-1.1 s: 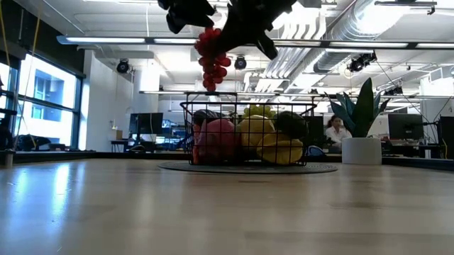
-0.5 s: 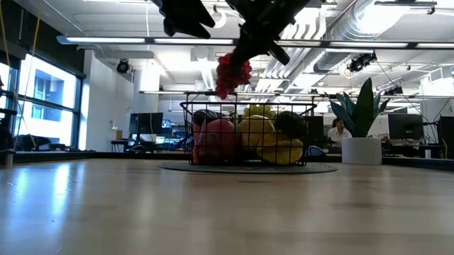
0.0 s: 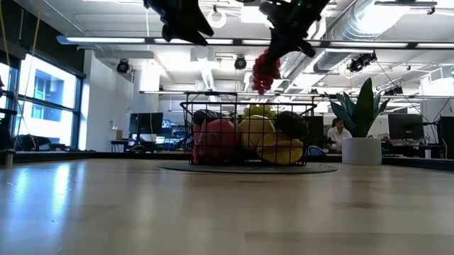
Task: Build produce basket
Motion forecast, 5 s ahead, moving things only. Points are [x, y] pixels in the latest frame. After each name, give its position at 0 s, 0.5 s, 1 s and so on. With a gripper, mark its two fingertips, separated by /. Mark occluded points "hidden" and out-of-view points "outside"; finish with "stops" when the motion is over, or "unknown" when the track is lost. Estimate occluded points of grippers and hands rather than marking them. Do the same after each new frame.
red grape bunch: [266, 71] [277, 90] [284, 104] [286, 112] [287, 118] stops
robot's left gripper: [207, 44]/[212, 37] [205, 47]/[212, 39] [205, 47]/[212, 39] [205, 47]/[212, 39] [187, 27]/[192, 16] [160, 20]/[160, 5] [140, 34]/[135, 18] [119, 41]/[110, 23] [118, 71]/[110, 55] [120, 67]/[110, 49] [120, 67]/[110, 49]
robot's right gripper: [264, 63]/[264, 63] [281, 87]/[281, 87] [288, 103]/[288, 103] [287, 104]/[291, 104] [283, 81]/[291, 84] [252, 27]/[258, 37] outside/[246, 6] outside outside outside outside/[349, 1]

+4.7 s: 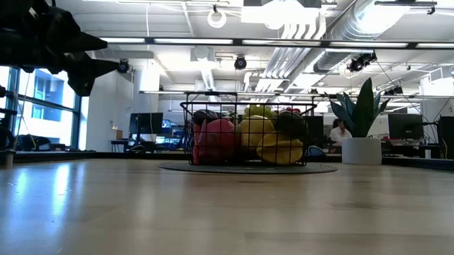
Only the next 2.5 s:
robot's right gripper: outside [357, 1]/[353, 15] [364, 35]/[359, 46] [356, 68]/[352, 79] stops

